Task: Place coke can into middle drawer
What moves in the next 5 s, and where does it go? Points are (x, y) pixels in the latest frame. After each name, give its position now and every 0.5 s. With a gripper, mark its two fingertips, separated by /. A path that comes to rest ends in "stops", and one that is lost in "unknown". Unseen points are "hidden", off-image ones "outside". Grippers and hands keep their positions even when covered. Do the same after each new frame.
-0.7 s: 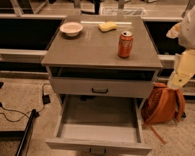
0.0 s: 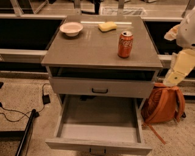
red coke can: (125, 44) (125, 44) (125, 44) (125, 44) (124, 44) (122, 46) (122, 49) (123, 62) (122, 70) (125, 83) (130, 98)
robot gripper: (165, 83)/(165, 37) (151, 71)/(157, 33) (137, 58)/(148, 28) (123, 49)/(135, 27) (117, 46)/(124, 32) (115, 45)/(122, 35) (116, 49)/(123, 37) (119, 64)/(120, 50) (118, 73)/(117, 59) (122, 87)/(120, 73) (127, 102)/(125, 88)

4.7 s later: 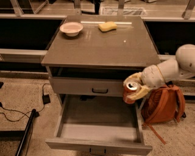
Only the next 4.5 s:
red coke can: (130, 92) (130, 101) (130, 109) (129, 118) (127, 121) (118, 118) (109, 118) (102, 118) (102, 121) (103, 122)
robot gripper: (128, 97)/(124, 83) (127, 105)/(125, 91) (126, 113)/(126, 100) (124, 120)/(126, 108) (122, 123)/(124, 112) (113, 122)/(116, 110) (104, 122)/(107, 111) (97, 123)/(99, 112) (97, 124)/(99, 111) (97, 125)/(100, 110)

